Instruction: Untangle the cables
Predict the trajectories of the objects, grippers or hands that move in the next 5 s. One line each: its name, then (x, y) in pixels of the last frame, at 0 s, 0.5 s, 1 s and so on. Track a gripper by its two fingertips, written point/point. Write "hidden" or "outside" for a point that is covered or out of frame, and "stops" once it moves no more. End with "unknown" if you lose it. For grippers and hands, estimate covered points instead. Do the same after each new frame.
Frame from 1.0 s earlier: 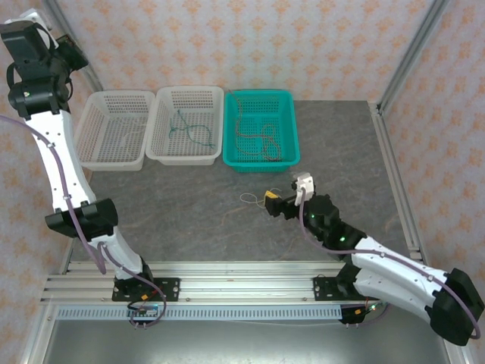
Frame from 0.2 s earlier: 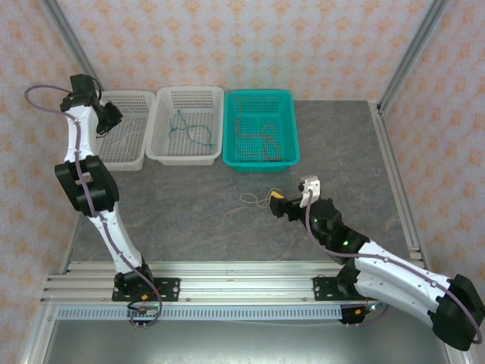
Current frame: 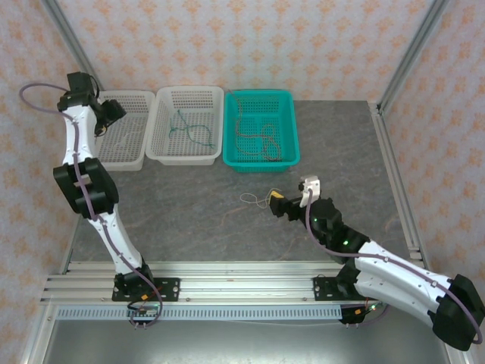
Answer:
white cable: (262, 199) (262, 199) (263, 199) (264, 200) (266, 201) (266, 201) (275, 195) (302, 167) (290, 135) (203, 123) (118, 120)
robot's left gripper: (105, 126)/(120, 115) (127, 100)/(148, 88) (237, 163)/(256, 170) (261, 197)/(278, 200) (278, 196)/(292, 195) (280, 200)/(282, 199) (295, 185)/(295, 185) (304, 163)/(304, 163) (280, 95)/(280, 95) (189, 27)/(189, 26) (95, 10)/(95, 10)
robot's right gripper: (274, 192)/(299, 186) (271, 190)/(296, 183) (279, 188)/(305, 182) (313, 185)/(338, 190) (318, 186)/(342, 193) (318, 186)/(343, 193) (301, 191)/(327, 192) (294, 162)/(321, 160) (303, 166)/(316, 168) (293, 174)/(315, 172) (290, 178)/(310, 175)

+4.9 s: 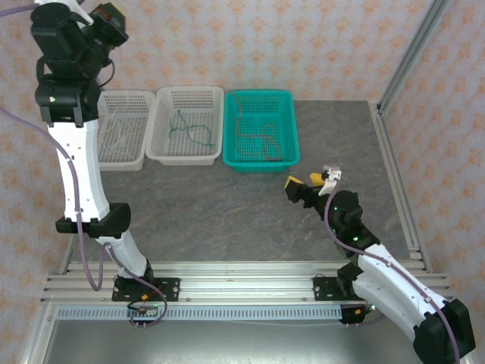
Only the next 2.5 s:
white cable: (117, 118) (119, 125) (120, 131) (122, 132) stops
robot's left gripper: (114, 8)/(114, 8) (79, 34)/(79, 34) (114, 105)/(114, 105) (103, 129)/(115, 115) (139, 142)/(163, 133) (142, 179)/(171, 176)
robot's right gripper: (290, 177)/(311, 175) (289, 178)/(310, 176) (290, 178)/(310, 177) (294, 176)/(315, 175) (334, 159)/(360, 170) (336, 152)/(361, 161)

